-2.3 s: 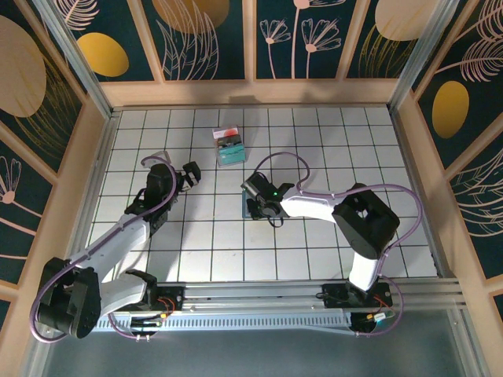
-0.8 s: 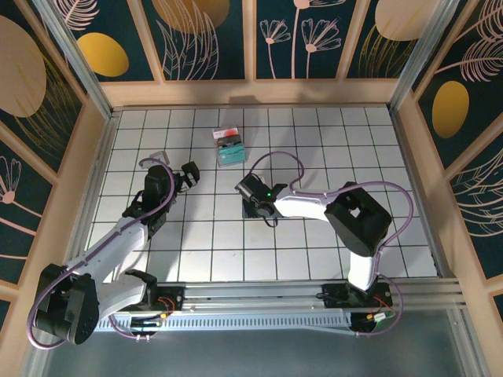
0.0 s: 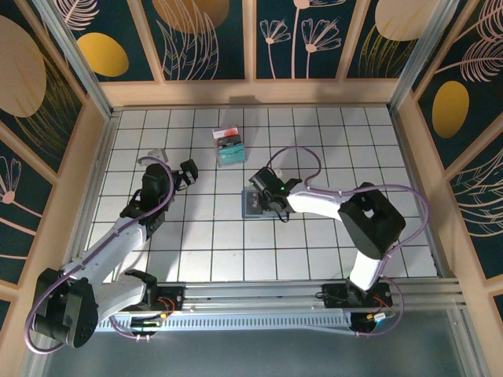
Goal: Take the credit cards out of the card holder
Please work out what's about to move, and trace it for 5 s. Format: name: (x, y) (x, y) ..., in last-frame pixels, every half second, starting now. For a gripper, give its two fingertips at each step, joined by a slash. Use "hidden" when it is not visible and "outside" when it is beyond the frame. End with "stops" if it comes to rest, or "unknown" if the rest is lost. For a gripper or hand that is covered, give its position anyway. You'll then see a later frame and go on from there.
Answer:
robot's left gripper: (162, 172)/(188, 163) (172, 175)/(199, 168) (205, 196)/(232, 198) (214, 201)/(240, 204) stops
robot's right gripper: (268, 200)/(277, 199) (283, 203)/(293, 203) (293, 194)/(301, 195) (272, 195)/(277, 197) (261, 202)/(265, 203) (260, 203)/(265, 204) (257, 203)/(262, 205) (257, 204)/(261, 205) (257, 205)/(260, 206) (259, 204)/(261, 205) (261, 203)/(261, 203)

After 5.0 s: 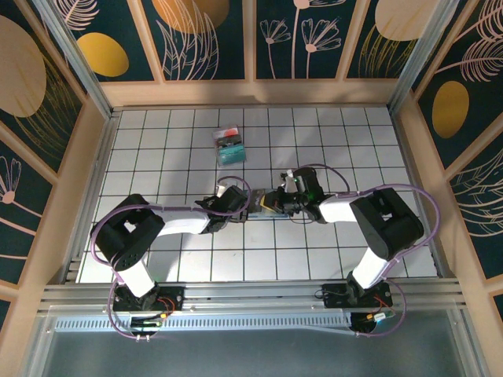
black VIP card: (256, 202) (259, 201) (261, 200) (263, 199) (263, 197) (271, 195) (275, 185) (270, 182) (266, 187) (263, 192) (260, 190)
robot's left gripper: (215, 203)/(241, 207) (215, 203)/(241, 207) (222, 190)/(249, 194) (225, 195)/(250, 200) (226, 195)/(251, 201) (225, 196)/(250, 201) (226, 185)/(252, 191) (229, 155)/(254, 166) (245, 166)/(256, 183) (255, 178)/(258, 186) (254, 187)/(254, 188)
robot's right gripper: (262, 203)/(262, 203) (266, 203)/(266, 203) (268, 203)/(268, 203) (267, 201)/(267, 201) (265, 197)/(266, 197) (276, 197)/(276, 197) (282, 188)/(282, 188) (276, 183)/(276, 183) (270, 188)/(270, 188) (268, 191)/(268, 191) (267, 190)/(270, 186)

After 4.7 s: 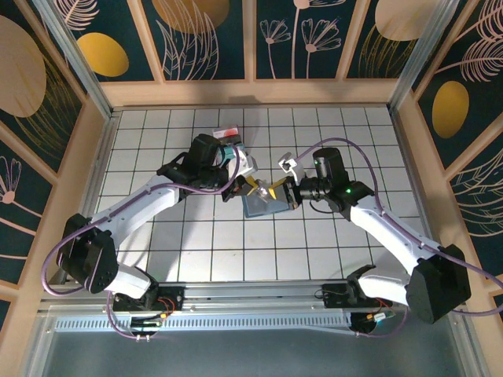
black VIP card: (263, 192) (259, 189) (258, 185) (258, 180) (257, 177) (261, 181) (260, 184) (260, 183) (251, 165) (238, 148) (232, 142)
robot's left gripper: (256, 186)/(256, 186) (250, 189)/(250, 190) (246, 178)/(246, 178) (248, 181)/(248, 181) (242, 163)/(251, 181) (254, 157)/(260, 173) (256, 174)/(258, 185) (257, 183)/(257, 183) (249, 168)/(249, 168) (230, 144)/(230, 145) (230, 141)/(230, 141)
robot's right gripper: (269, 191)/(269, 191) (268, 185)/(276, 176) (269, 186)/(277, 174) (265, 184)/(266, 179) (264, 182)/(264, 182) (266, 185)/(266, 185) (267, 189)/(267, 189) (266, 189)/(266, 189) (282, 170)/(292, 163) (299, 157)/(316, 154) (302, 152)/(331, 152)

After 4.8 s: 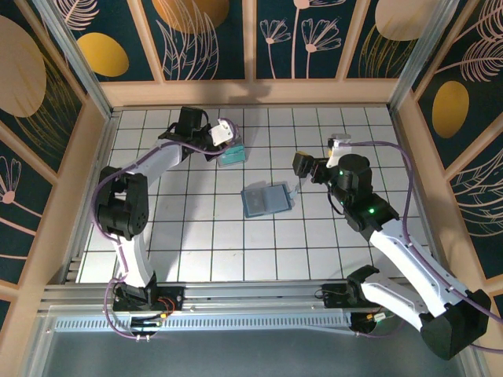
black VIP card: (232, 143) (231, 140) (231, 140) (231, 140) (231, 141) (232, 144) (230, 150) stops
clear stand with cards: (229, 147) (229, 147) (229, 147) (229, 147) (229, 147) (229, 150) (229, 155) stops
robot's left gripper: (228, 143)/(228, 144) (225, 138)/(226, 138) (224, 138)/(224, 138) (224, 140)/(224, 140) (226, 142)/(226, 142) (226, 148)/(226, 148) (225, 156)/(225, 156) (224, 151)/(225, 155) (222, 145)/(223, 150) (223, 131)/(239, 153) (191, 157)/(217, 164)
robot's right gripper: (299, 153)/(328, 153) (304, 151)/(333, 153) (306, 150)/(336, 152) (307, 147)/(337, 149) (307, 146)/(337, 149) (306, 146)/(336, 149) (306, 147)/(336, 149) (305, 147)/(335, 149) (304, 148)/(333, 149) (280, 176)/(299, 175) (253, 201)/(269, 198)

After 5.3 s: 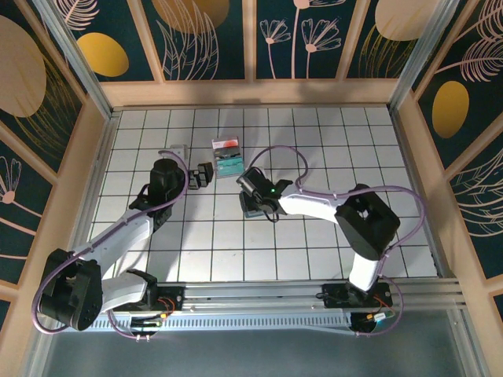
robot's left gripper: (180, 164)/(207, 164) (178, 165)/(204, 160) (172, 162)/(198, 156) (167, 160)/(194, 153) (166, 161)/(193, 155) (184, 169)/(213, 168) (218, 185)/(245, 190) (225, 189)/(251, 194) (220, 191)/(246, 195) (220, 195)/(246, 199) (219, 196)/(245, 200)
robot's right gripper: (247, 201)/(263, 197) (249, 207)/(265, 203) (253, 205)/(261, 203) (257, 203)/(270, 199) (267, 194)/(280, 192) (285, 196)/(297, 195) (295, 182)/(304, 183) (279, 186)/(284, 187) (266, 193)/(270, 193) (265, 197)/(269, 197) (263, 199)/(268, 200)

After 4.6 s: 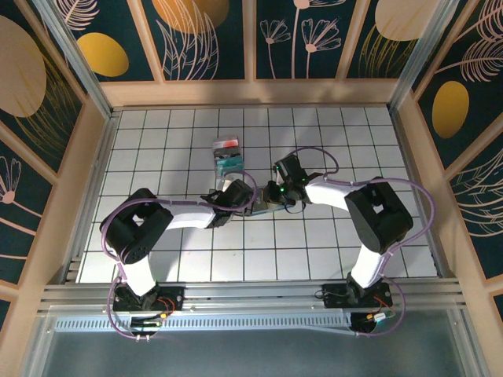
robot's left gripper: (220, 195)/(245, 200) (219, 196)/(245, 200) (219, 196)/(244, 200) (219, 196)/(244, 200) (218, 196)/(244, 200) (218, 195)/(244, 200) (218, 195)/(244, 200) (218, 195)/(244, 200) (218, 194)/(244, 199) (224, 186)/(250, 191) (225, 190)/(250, 196)

